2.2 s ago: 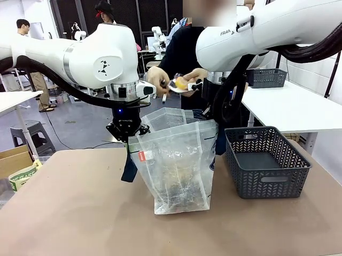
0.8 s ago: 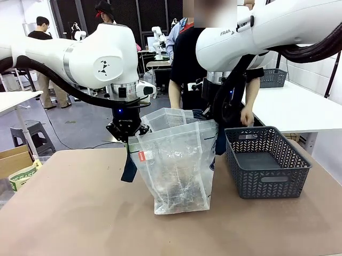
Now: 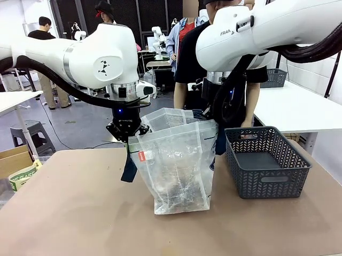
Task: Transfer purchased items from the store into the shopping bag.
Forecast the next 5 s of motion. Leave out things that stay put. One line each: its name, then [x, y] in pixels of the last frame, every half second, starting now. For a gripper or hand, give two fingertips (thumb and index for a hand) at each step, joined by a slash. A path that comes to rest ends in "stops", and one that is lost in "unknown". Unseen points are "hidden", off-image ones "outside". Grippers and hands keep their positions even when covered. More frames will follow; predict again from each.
translucent shopping bag with blue handles: [174, 161] [174, 161] [174, 161] [175, 161] [177, 160] [179, 160] [181, 162] [182, 163] [181, 163] stops
dark gray plastic basket: [266, 163] [266, 163] [265, 161] [265, 145] [280, 109] [296, 98] [305, 100] stops
hand on the left: [183, 128]/[179, 135] [182, 121]/[179, 128] [198, 119]/[200, 127] [233, 118]/[236, 126] [262, 101]/[267, 106] [289, 95]/[295, 98] [301, 96]/[308, 100] [295, 100]/[301, 104] [262, 118]/[264, 122] [221, 140]/[216, 146] [219, 142]/[223, 147]
hand on the right: [242, 134]/[245, 139] [241, 126]/[245, 130] [240, 125]/[243, 135] [247, 114]/[252, 122] [249, 92]/[255, 93] [263, 89]/[270, 88] [272, 89]/[279, 89] [267, 90]/[272, 92] [243, 97]/[246, 101] outside outside
robot's left gripper: [131, 152]/[131, 152] [131, 152]/[131, 152] [131, 152]/[131, 152] [131, 152]/[131, 152] [140, 147]/[140, 147] [145, 145]/[144, 145] [158, 146]/[157, 146] [166, 141]/[166, 142] [169, 140]/[168, 140] [171, 136]/[170, 137] [171, 137]/[171, 137]
robot's right gripper: [214, 136]/[214, 136] [214, 136]/[214, 136] [214, 136]/[214, 136] [213, 136]/[213, 136] [209, 135]/[209, 135] [207, 135]/[207, 135] [203, 134]/[203, 134] [195, 134]/[195, 134] [193, 134]/[193, 134] [190, 135]/[190, 135] [190, 135]/[189, 135]

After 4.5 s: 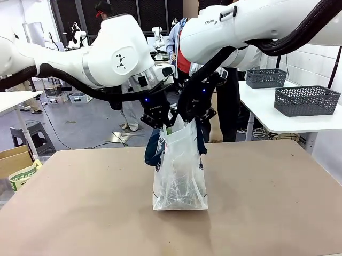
dark gray plastic basket: [266, 78] [266, 78] [266, 78] [269, 81] [272, 85] [280, 89] [286, 89] stops
hand on the left: [221, 140]/[216, 146] [219, 142]/[223, 147] [221, 142]/[225, 147] [222, 142]/[226, 147] [223, 142]/[227, 147] [221, 142]/[225, 147] [221, 142]/[226, 147] [219, 142]/[224, 147] stops
hand on the right: outside outside [243, 82]/[246, 79] [251, 84]/[254, 80] [259, 86]/[262, 81] [271, 90]/[274, 84] [273, 88]/[277, 83] [260, 83]/[263, 78] outside outside outside
robot's left gripper: [171, 136]/[170, 137] [171, 137]/[171, 137] [172, 137]/[172, 138] [173, 137]/[172, 137] [180, 133]/[174, 134] [190, 125]/[173, 129] [193, 118]/[171, 124] [194, 122]/[172, 129] [193, 128]/[175, 132] [189, 129]/[180, 131] [185, 129]/[184, 129]

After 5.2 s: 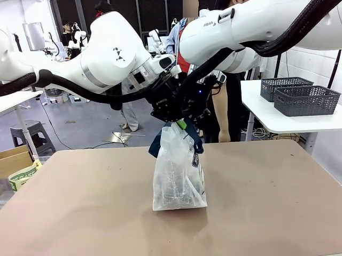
translucent shopping bag with blue handles: [178, 163] [178, 161] [178, 161] [178, 161] [178, 161] [178, 161] [178, 161] [178, 161] [178, 161] [167, 158] [133, 155]
hand on the left: [219, 143]/[223, 148] [225, 145]/[228, 151] [230, 146]/[233, 153] [229, 146]/[232, 153] [229, 146]/[232, 152] [227, 144]/[230, 151] [230, 143]/[234, 150] [231, 143]/[234, 150] [232, 145]/[236, 151] stops
robot's left gripper: [185, 128]/[184, 129] [185, 129]/[184, 129] [185, 129]/[184, 129] [185, 129]/[184, 129] [185, 129]/[184, 129] [185, 129]/[184, 129] [185, 129]/[184, 129] [185, 129]/[184, 129] [185, 129]/[184, 129] [169, 123]/[168, 123] [126, 119]/[125, 119]
robot's right gripper: [183, 134]/[183, 134] [184, 134]/[182, 133] [196, 128]/[181, 122] [218, 121]/[196, 110] [227, 107]/[211, 97] [238, 113]/[230, 113] [241, 114]/[233, 115] stops

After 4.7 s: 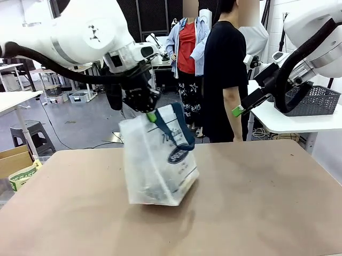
translucent shopping bag with blue handles: [159, 156] [115, 154] [89, 149] [94, 153] [84, 149] [60, 144] [42, 150] [34, 160] stops
robot's left gripper: [151, 121]/[150, 121] [112, 116]/[111, 116] [87, 110]/[86, 109] [88, 113]/[88, 112] [75, 109]/[74, 108] [55, 105]/[55, 105] [36, 108]/[35, 108] [28, 130]/[27, 129] [29, 128]/[28, 128] [30, 129]/[27, 128] [34, 126]/[19, 121]

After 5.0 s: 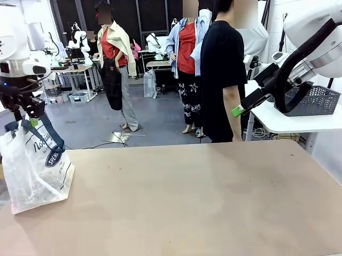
robot's left gripper: [34, 126]/[19, 121] [39, 122]/[16, 114] [40, 124]/[17, 116] [40, 124]/[17, 116] [40, 124]/[17, 116] [39, 123]/[16, 115] [62, 115]/[49, 112] [87, 113]/[82, 112] [106, 102]/[106, 95] stops

